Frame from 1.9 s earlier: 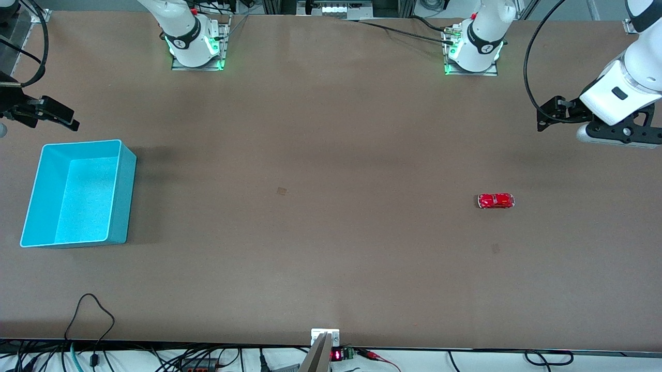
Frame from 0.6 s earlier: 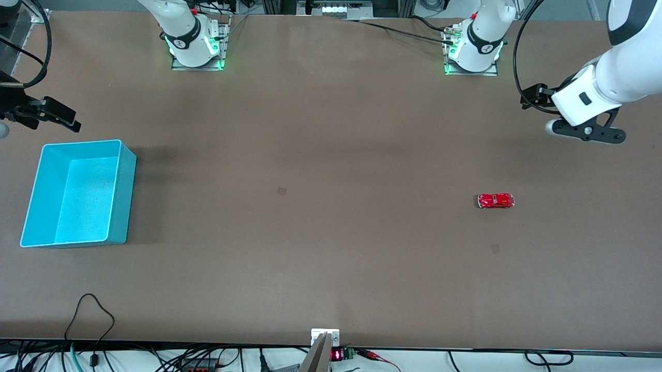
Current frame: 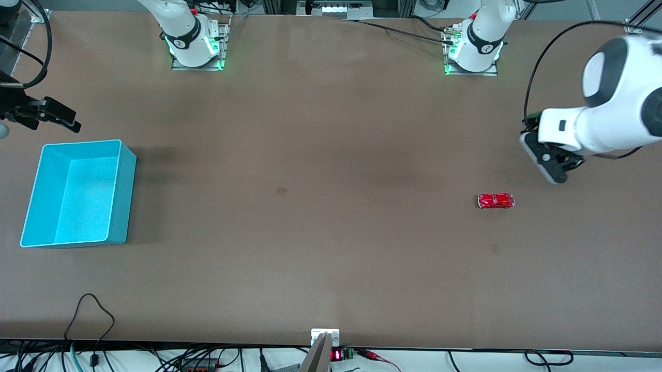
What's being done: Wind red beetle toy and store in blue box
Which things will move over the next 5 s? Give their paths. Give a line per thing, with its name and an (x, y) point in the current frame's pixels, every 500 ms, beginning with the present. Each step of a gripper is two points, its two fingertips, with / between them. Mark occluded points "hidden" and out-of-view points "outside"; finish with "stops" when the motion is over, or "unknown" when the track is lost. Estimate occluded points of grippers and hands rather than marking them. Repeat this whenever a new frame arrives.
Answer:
red beetle toy car: (495, 200) (495, 200) (495, 200) (495, 201) (495, 202) (520, 203) (538, 202) (518, 202) (408, 200) (290, 198) (189, 195)
robot's left gripper: (525, 131)/(547, 158) (503, 168)/(514, 195) (499, 185)/(503, 211) (499, 192)/(502, 210) (499, 196)/(501, 207) (518, 196)/(520, 207) (543, 194)/(545, 205) (545, 185)/(550, 210) (560, 166)/(566, 195) (570, 143)/(580, 175) (559, 135)/(578, 166)

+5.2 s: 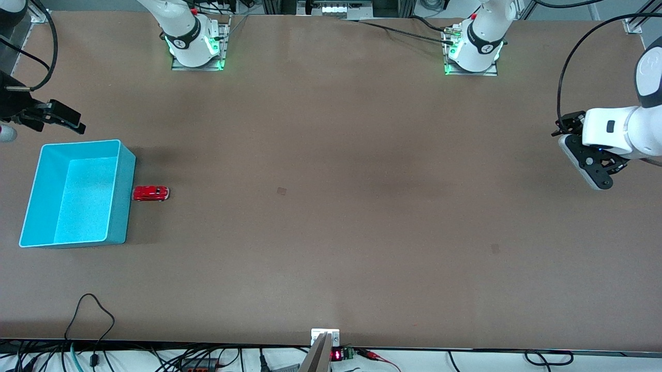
robot's left gripper: (556, 134)/(578, 163) (532, 126)/(566, 147) (521, 133)/(560, 146) (548, 137)/(588, 137) (550, 130)/(591, 131) (549, 125)/(591, 125) (545, 124)/(587, 125) stops
robot's right gripper: (44, 128)/(81, 131) (45, 129)/(82, 131) (52, 141)/(89, 144) (71, 173)/(106, 174) (94, 195)/(126, 187) (118, 201)/(141, 180) (134, 209)/(145, 183) (139, 202)/(145, 176) (145, 206)/(151, 180) (152, 201)/(155, 186) (151, 214)/(158, 200)

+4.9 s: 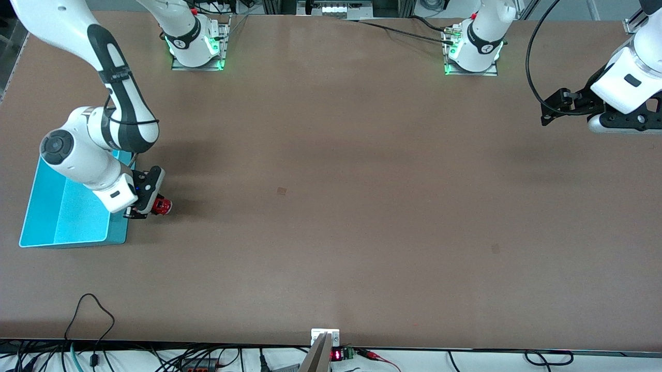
red beetle toy car: (156, 205) (136, 203) (97, 189) (89, 184) (98, 190) (103, 193) stops
robot's right gripper: (152, 212)/(158, 198) (128, 207)/(143, 198) (87, 194)/(102, 193) (79, 187)/(93, 189) (87, 193)/(101, 195) (94, 196)/(109, 199) (72, 201)/(99, 205) (46, 194)/(76, 196) (34, 170)/(68, 175) (26, 142)/(62, 150) (32, 130)/(69, 136)

